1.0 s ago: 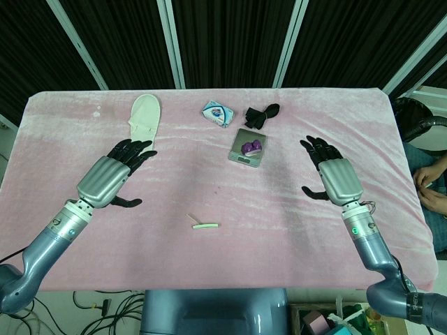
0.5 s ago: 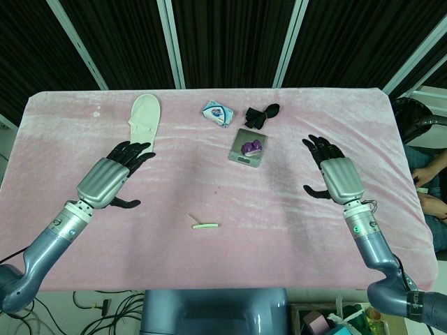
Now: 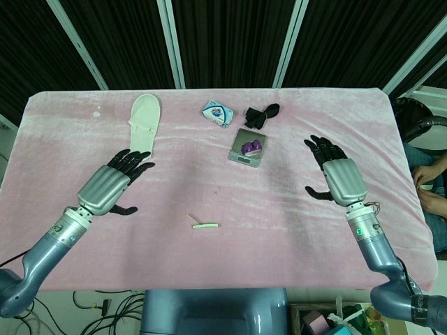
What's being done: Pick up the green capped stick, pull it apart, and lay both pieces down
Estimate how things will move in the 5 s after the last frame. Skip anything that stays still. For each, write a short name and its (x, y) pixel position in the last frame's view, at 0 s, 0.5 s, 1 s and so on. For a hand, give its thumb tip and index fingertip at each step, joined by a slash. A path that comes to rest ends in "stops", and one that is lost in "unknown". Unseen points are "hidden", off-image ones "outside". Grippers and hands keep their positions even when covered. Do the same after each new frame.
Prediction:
pale green stick: (205, 225) (205, 225) (205, 225) (205, 225) (205, 225) (205, 225) (206, 225) (209, 217) (217, 199) (218, 193) (217, 191)
thin pale green cap strip: (193, 219) (193, 219) (193, 219) (193, 219) (193, 219) (193, 219) (197, 216) (209, 206) (218, 192) (218, 182) (217, 179)
left robot hand: (137, 209)/(154, 164) (150, 220)/(170, 184) (175, 225)/(190, 205) (190, 224)/(198, 214) (189, 220)/(192, 215) (190, 216)/(190, 214) (194, 213)/(194, 211) (207, 203)/(209, 200) (215, 191)/(217, 187) (215, 181)/(217, 177) (214, 178)/(215, 174)
right robot hand: (306, 188)/(305, 141) (309, 186)/(309, 140) (315, 188)/(316, 141) (322, 187)/(324, 141) (324, 188)/(327, 142) (323, 189)/(325, 144) (320, 192)/(321, 147) (307, 197)/(306, 151) (289, 204)/(287, 158) (269, 209)/(265, 171) (252, 206)/(245, 181)

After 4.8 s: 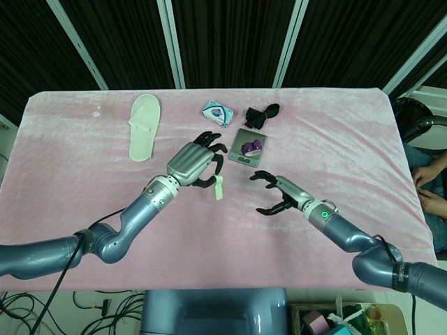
pale green stick: (219, 191) (215, 191) (217, 190) (220, 192) (223, 197) (225, 198) (246, 195) (263, 197) (277, 201) (279, 211) (279, 211)
thin pale green cap strip: (218, 179) (216, 179) (219, 181) (221, 182) (223, 184) (223, 185) (217, 177) (202, 189) (189, 201) (185, 214) (185, 214)
left robot hand: (214, 177)/(217, 174) (212, 179)/(214, 174) (216, 180)/(218, 177) (218, 181)/(219, 177) (220, 183)/(221, 179) (220, 184)/(221, 180) (211, 174)/(211, 172) (195, 186)/(195, 183) (183, 199)/(185, 190) (182, 208)/(196, 174) (165, 193)/(177, 151)
right robot hand: (256, 209)/(250, 179) (244, 201)/(238, 184) (233, 199)/(227, 187) (228, 197)/(225, 186) (225, 197)/(228, 187) (226, 197)/(229, 188) (247, 198)/(246, 188) (263, 199)/(261, 192) (277, 203)/(271, 191) (288, 211)/(275, 172) (321, 188)/(314, 143)

